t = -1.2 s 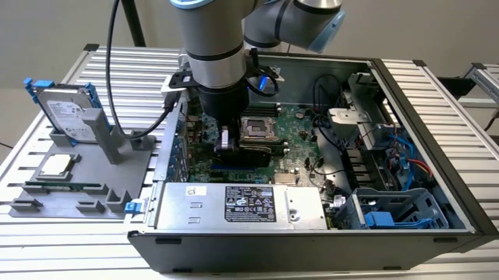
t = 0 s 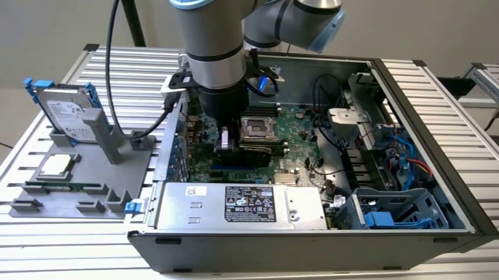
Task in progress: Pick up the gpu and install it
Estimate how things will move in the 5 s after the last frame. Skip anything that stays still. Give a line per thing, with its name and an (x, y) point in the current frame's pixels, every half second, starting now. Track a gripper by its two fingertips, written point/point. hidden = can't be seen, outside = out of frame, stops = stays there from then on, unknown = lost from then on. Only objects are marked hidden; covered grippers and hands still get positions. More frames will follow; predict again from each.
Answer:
gripper: (237, 156)/(237, 156) (236, 156)/(236, 156) (236, 157)/(236, 157) (236, 158)/(236, 158) (236, 158)/(236, 158) (236, 157)/(236, 157) (236, 158)/(236, 158) (236, 159)/(236, 159) (236, 159)/(236, 159) (236, 159)/(236, 159) (237, 134)/(233, 169)

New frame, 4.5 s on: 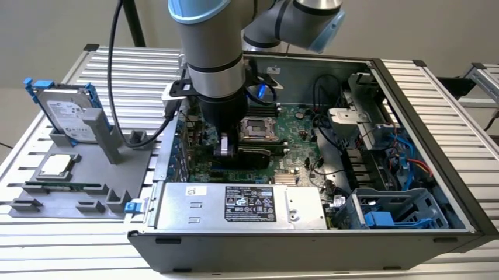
gripper: (236, 159)/(236, 159) (237, 134)/(233, 169) (237, 128)/(234, 164) (238, 122)/(234, 157) (237, 140)/(237, 140) (233, 140)/(233, 140) (228, 140)/(228, 140) (226, 137)/(226, 137) (227, 130)/(227, 130) (228, 125)/(228, 125) (228, 125)/(228, 125)

